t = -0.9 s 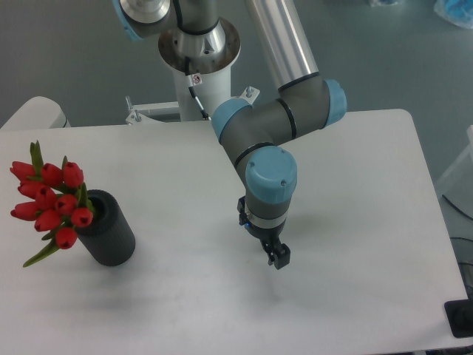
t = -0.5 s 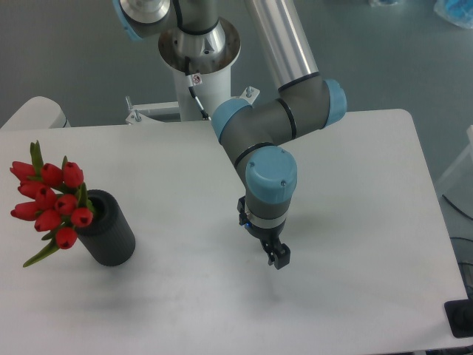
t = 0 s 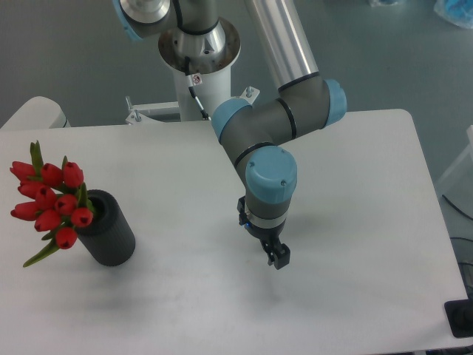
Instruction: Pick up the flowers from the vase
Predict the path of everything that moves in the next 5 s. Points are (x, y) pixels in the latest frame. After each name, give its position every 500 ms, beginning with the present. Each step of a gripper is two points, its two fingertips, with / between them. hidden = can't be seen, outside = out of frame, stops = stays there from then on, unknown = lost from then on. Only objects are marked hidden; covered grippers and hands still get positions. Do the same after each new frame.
gripper: (272, 261)/(250, 227) (262, 262)/(241, 228) (241, 263)/(218, 228) (213, 249)/(190, 214) (173, 231)/(151, 194) (132, 222)/(110, 182) (107, 222)/(88, 182) (90, 232)/(71, 191) (79, 228)/(67, 201) (74, 219)/(70, 211) (76, 214)/(72, 207)

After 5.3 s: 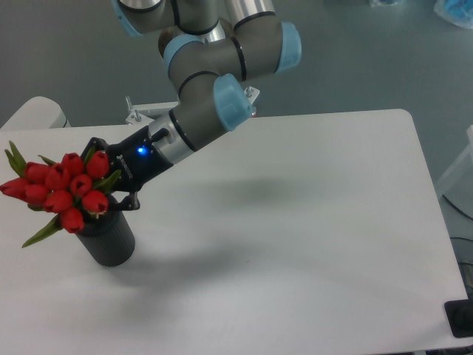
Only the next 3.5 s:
red tulip bouquet: (67, 192) (77, 180) (98, 170) (128, 165) (168, 185) (209, 226) (225, 241) (234, 254)
gripper: (72, 206)/(68, 198) (78, 199)/(72, 190) (89, 190)/(82, 179) (113, 183)/(105, 172) (156, 212)/(148, 202) (209, 239)/(202, 234) (239, 239)/(234, 236) (247, 244)/(242, 242)

